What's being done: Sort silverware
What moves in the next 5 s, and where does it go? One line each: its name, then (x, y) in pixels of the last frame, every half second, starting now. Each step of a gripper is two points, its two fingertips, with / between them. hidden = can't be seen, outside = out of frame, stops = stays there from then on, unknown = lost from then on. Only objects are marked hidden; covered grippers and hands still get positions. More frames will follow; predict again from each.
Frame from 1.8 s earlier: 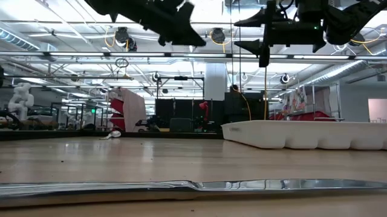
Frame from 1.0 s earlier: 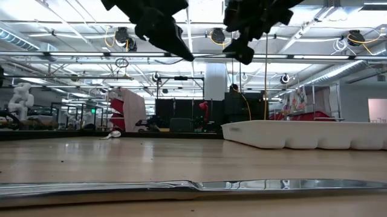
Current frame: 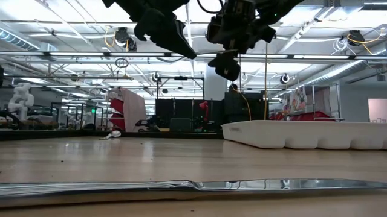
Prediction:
metal spoon: (196, 55) (198, 57) (199, 57) (202, 58) (221, 87) (252, 97) (283, 103) (299, 115) hidden hidden hidden
robot's left gripper: (195, 57)/(195, 57) (197, 58)/(197, 59) (197, 58)/(197, 59) (201, 55)/(200, 55) (197, 33)/(202, 33) (191, 22)/(198, 20) (191, 23)/(197, 21) (190, 26)/(196, 25) (190, 27)/(196, 25) (190, 27)/(196, 25) (191, 33)/(195, 28)
robot's right gripper: (211, 44)/(209, 65) (209, 47)/(207, 62) (209, 55)/(208, 61) (210, 65)/(210, 65) (218, 92)/(218, 92) (252, 96)/(252, 96) (277, 98)/(277, 98) (297, 113)/(297, 113) (307, 125)/(307, 125) (309, 127)/(315, 132) (292, 91)/(299, 100)

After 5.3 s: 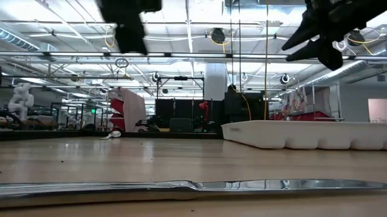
metal table knife: (187, 189) (187, 189) (187, 189) (187, 189) (187, 189) (187, 189) (187, 188) (186, 183) (187, 169) (187, 155) (194, 154)
robot's left gripper: (150, 53)/(147, 35) (115, 48)/(118, 20) (164, 35)/outside (68, 133)/(47, 123) (20, 143)/outside (94, 138)/(73, 113) (80, 199)/outside outside outside (143, 152)/(143, 152) (146, 89)/(146, 89)
robot's right gripper: (282, 51)/(285, 60) (288, 78)/(294, 84) (290, 84)/(293, 88) (291, 84)/(294, 89) (290, 84)/(294, 89) (290, 84)/(294, 88) (292, 85)/(295, 89) (293, 86)/(297, 91) (295, 88)/(298, 92) (296, 88)/(299, 92) (278, 77)/(278, 85)

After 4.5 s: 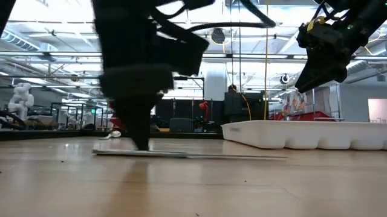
metal table knife: (187, 155) (194, 154) (201, 153) (203, 153) (201, 151) (197, 149) (201, 119) (245, 80) (276, 98) (335, 102) (353, 113)
robot's left gripper: (143, 152)/(143, 152) (146, 89)/(146, 89) (87, 18)/(87, 18) (43, 14)/(42, 14) outside outside outside outside outside outside (74, 8)/(74, 7)
robot's right gripper: (296, 88)/(299, 92) (278, 77)/(278, 85) (221, 93)/(220, 96) (174, 131)/(176, 130) (196, 182)/(197, 178) (195, 165)/(195, 165) (190, 122)/(190, 122) (241, 83)/(241, 83) (285, 93)/(285, 93) (352, 89)/(352, 89) (353, 111)/(353, 111)

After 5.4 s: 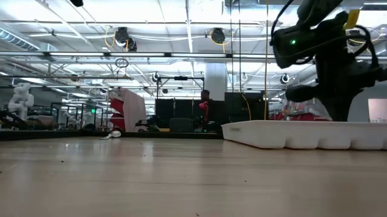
robot's left gripper: (80, 8)/(80, 8) (83, 9)/(83, 9) (112, 22)/(112, 22) (116, 33)/(117, 33) (116, 33)/(116, 33) (115, 33)/(116, 33) (115, 33)/(116, 33) (112, 60)/(112, 61) (119, 96)/(119, 96) (119, 101)/(125, 101) (111, 126)/(121, 126)
robot's right gripper: (344, 122)/(344, 122) (336, 126)/(330, 127) (323, 107)/(310, 106) (333, 105)/(332, 105) (331, 117)/(331, 117) (340, 124)/(340, 124) (323, 131)/(323, 131) (301, 100)/(301, 100) (300, 65)/(301, 66) (301, 52)/(304, 55) (291, 47)/(295, 50)

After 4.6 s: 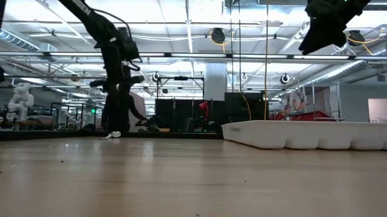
metal spoon: (111, 135) (102, 133) (93, 131) (90, 127) (107, 131) (139, 125) (167, 124) (181, 130) (195, 136) stops
robot's left gripper: (119, 104)/(126, 103) (112, 128)/(121, 128) (114, 141)/(121, 141) (120, 139)/(120, 139) (135, 129)/(135, 129) (169, 114)/(169, 114) (186, 103)/(186, 103) (200, 86)/(200, 86) (194, 94)/(195, 93) (187, 117)/(193, 113) (192, 123)/(199, 121)
robot's right gripper: (299, 51)/(302, 55) (291, 46)/(295, 50) (292, 47)/(295, 51) (295, 50)/(298, 53) (295, 50)/(298, 53) (293, 54)/(296, 57) (288, 62)/(291, 65) (280, 72)/(283, 75) (246, 79)/(249, 83) (250, 75)/(252, 79) (251, 74)/(253, 79)

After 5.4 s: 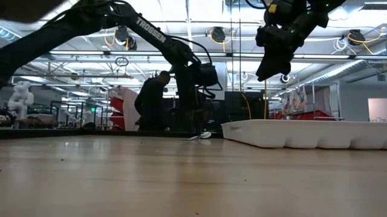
robot's left gripper: (191, 137)/(199, 136) (191, 137)/(193, 137) (170, 127)/(170, 127) (161, 64)/(161, 64) (147, 46)/(147, 46) stops
robot's right gripper: (256, 77)/(258, 82) (256, 77)/(258, 82) (247, 86)/(249, 88) (210, 103)/(210, 103) (204, 126)/(204, 126) (216, 131)/(216, 131) (217, 135)/(217, 135) (203, 134)/(203, 134) (205, 123)/(205, 123) (208, 134)/(208, 134) (201, 126)/(201, 126)

